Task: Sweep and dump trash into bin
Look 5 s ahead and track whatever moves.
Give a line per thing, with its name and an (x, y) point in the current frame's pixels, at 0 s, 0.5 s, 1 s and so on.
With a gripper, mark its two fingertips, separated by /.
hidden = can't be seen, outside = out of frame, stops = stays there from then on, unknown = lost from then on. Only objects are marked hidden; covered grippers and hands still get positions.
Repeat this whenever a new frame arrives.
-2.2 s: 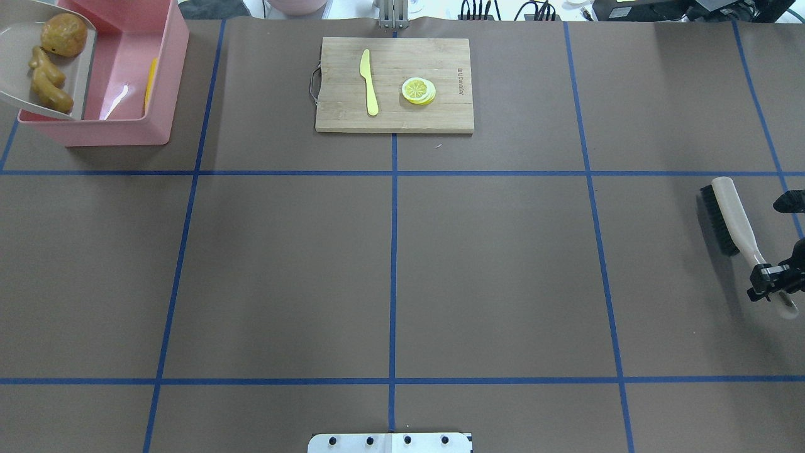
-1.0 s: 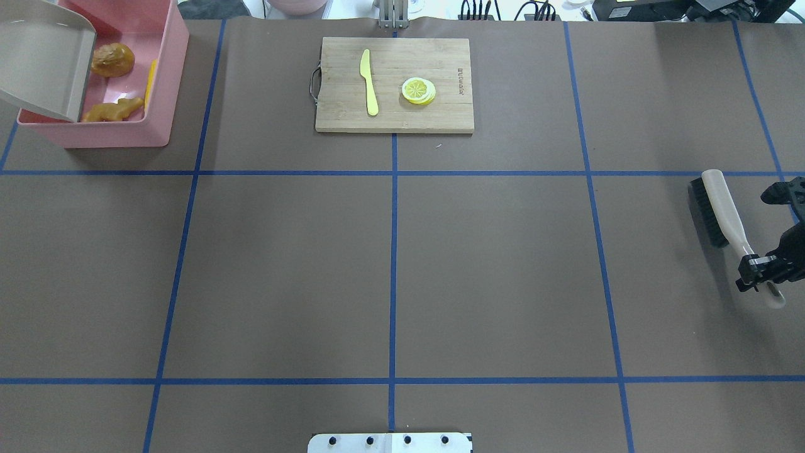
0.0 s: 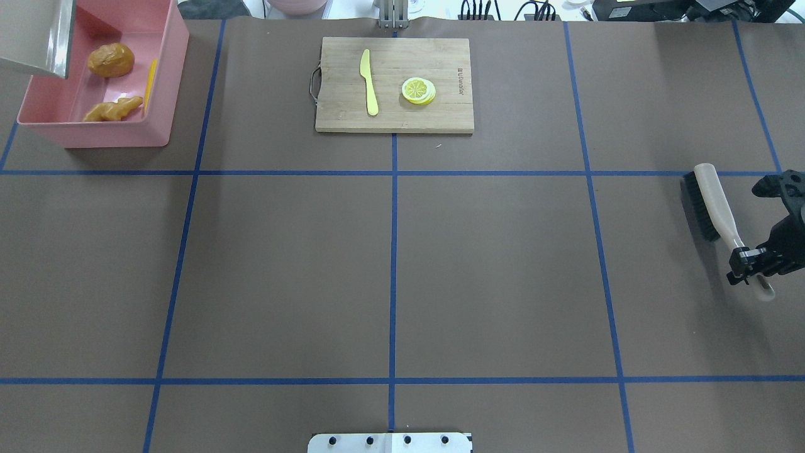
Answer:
beige dustpan: (15, 21) (44, 15) (89, 24) (148, 68) (189, 113) (221, 156) (253, 199) (247, 232) (256, 253) (252, 267) (248, 281)
robot's left gripper: outside outside outside (43, 56)/(38, 72) (85, 113)/(79, 130) (135, 159)/(131, 177) (157, 196)/(153, 214) (152, 229)/(148, 248) (167, 250)/(164, 269) (170, 264)/(167, 282) (169, 274)/(165, 291)
robot's right gripper: (726, 281)/(739, 281) (725, 281)/(738, 280) (725, 281)/(738, 280) (724, 281)/(740, 281) (714, 278)/(759, 277) (712, 277)/(756, 276) (731, 257)/(776, 259) (777, 229)/outside outside outside outside

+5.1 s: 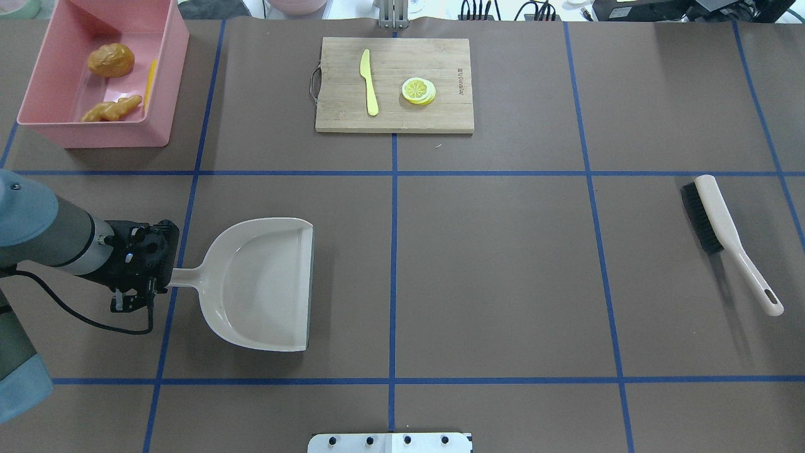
robot's left gripper: (169, 275)/(165, 292) (169, 277)/(166, 295) (170, 277)/(165, 299) (174, 272)/(165, 309) (172, 266)/(160, 315) (133, 236)/(126, 288) (34, 162)/(49, 210) outside outside outside outside

